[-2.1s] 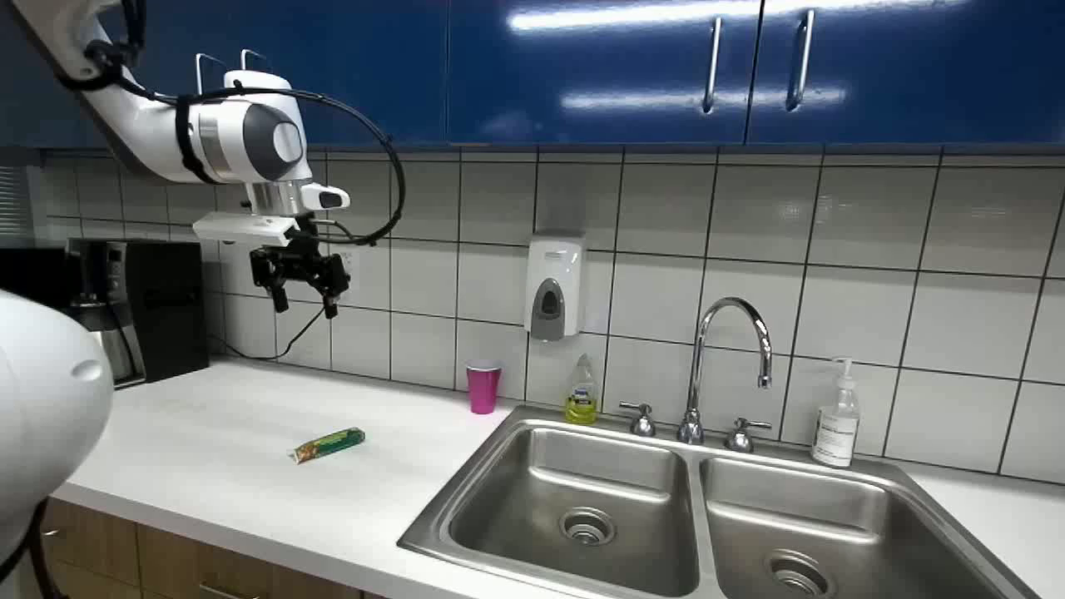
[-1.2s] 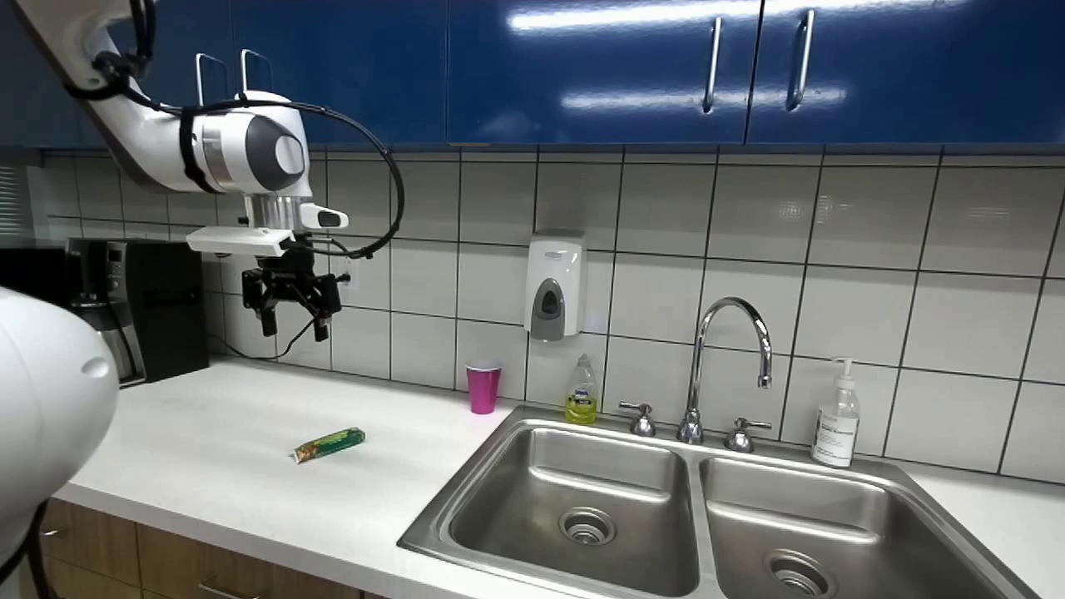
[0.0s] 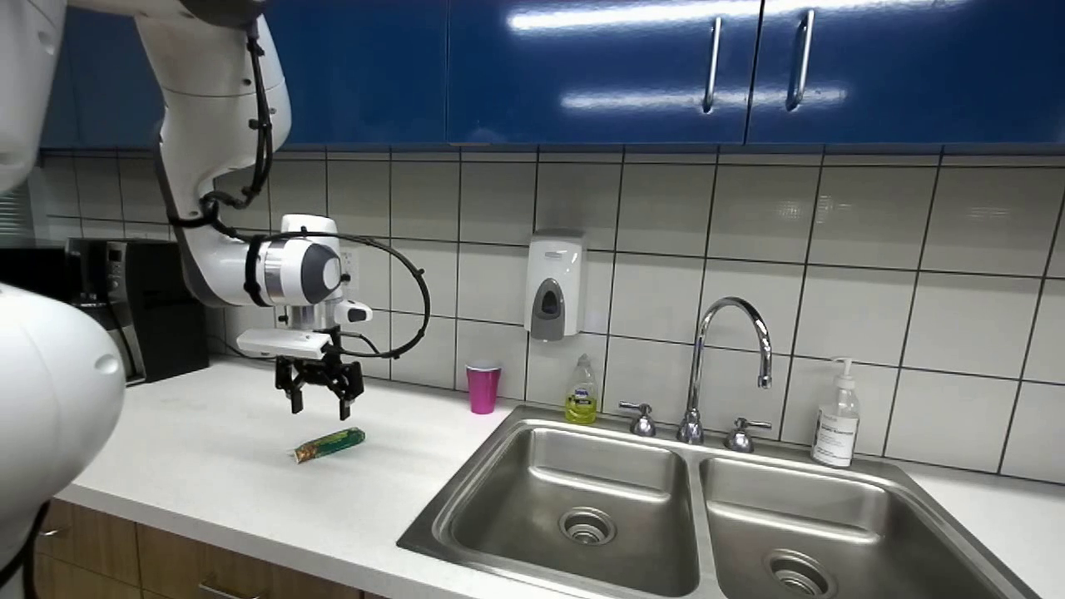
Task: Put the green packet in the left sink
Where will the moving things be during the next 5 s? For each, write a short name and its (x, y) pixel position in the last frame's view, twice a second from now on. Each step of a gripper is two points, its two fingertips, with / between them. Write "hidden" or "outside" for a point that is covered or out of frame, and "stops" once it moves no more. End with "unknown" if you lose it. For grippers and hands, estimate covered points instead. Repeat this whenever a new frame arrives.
gripper: (345, 416)/(299, 412) (350, 425)/(306, 421) (355, 418)/(315, 415) (344, 426)/(310, 419) (348, 432)/(320, 423) (348, 440)/(324, 429) (350, 442)/(327, 431) (353, 444)/(329, 434) (349, 448)/(331, 439) (344, 447)/(334, 442) (353, 435)/(343, 430)

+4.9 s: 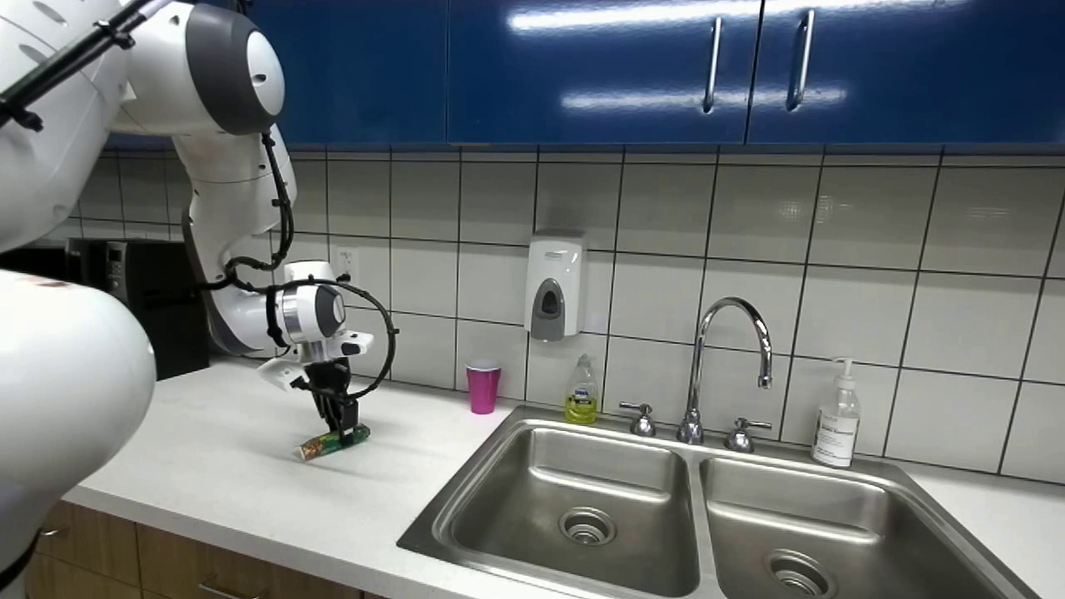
green snack packet: (333, 441) (334, 409) (332, 389) (333, 390) (375, 393) (438, 400) (500, 415) (522, 442) (531, 477) (531, 511) (531, 532)
gripper: (348, 443)/(339, 438) (359, 405)/(349, 401) (344, 389)/(329, 385) (349, 390)/(332, 386) (390, 395)/(373, 390) (453, 399)/(435, 393) (524, 417)/(505, 410) (543, 443)/(524, 434) (547, 478)/(529, 470) (546, 514)/(529, 506) (546, 536)/(529, 529)

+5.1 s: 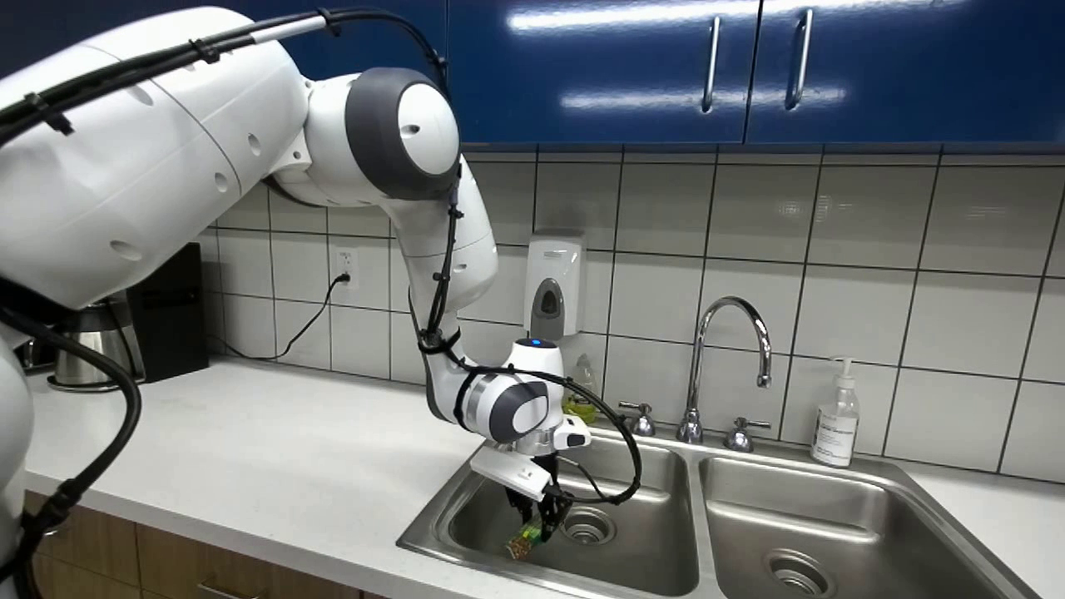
gripper: (546, 538)/(529, 530) (547, 547)/(529, 540) (547, 551)/(527, 543) (558, 546)/(517, 529) (566, 527)/(525, 512) (569, 501)/(526, 488) (550, 442)/(506, 434) (483, 391)/(438, 385) (385, 374)/(337, 364) (329, 381)/(274, 368) (314, 367)/(254, 358)

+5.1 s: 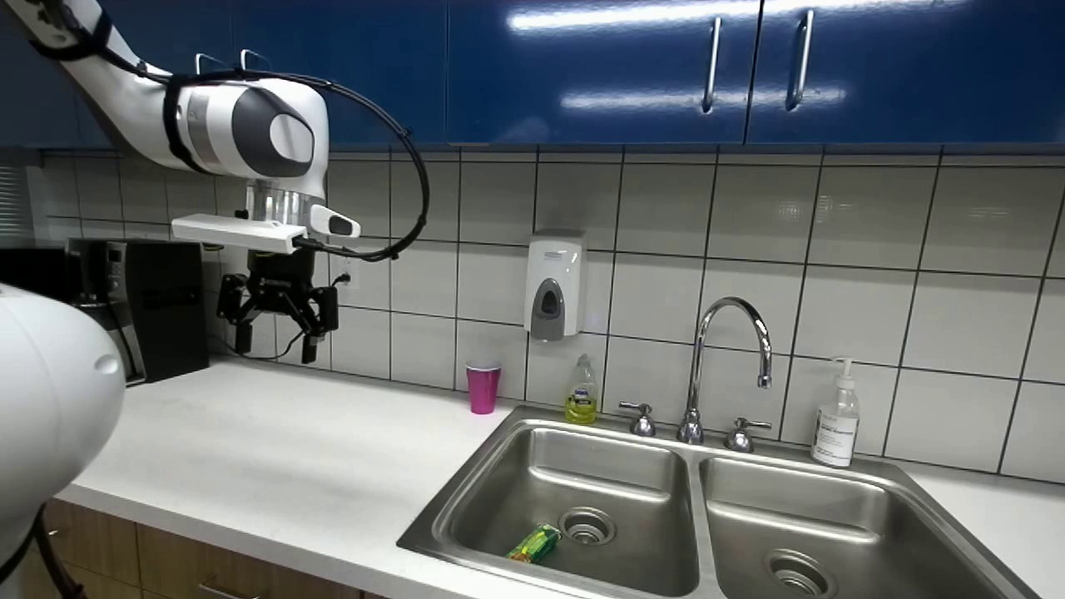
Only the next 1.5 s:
gripper: (310, 361)/(247, 354) (295, 349)/(228, 345) stops

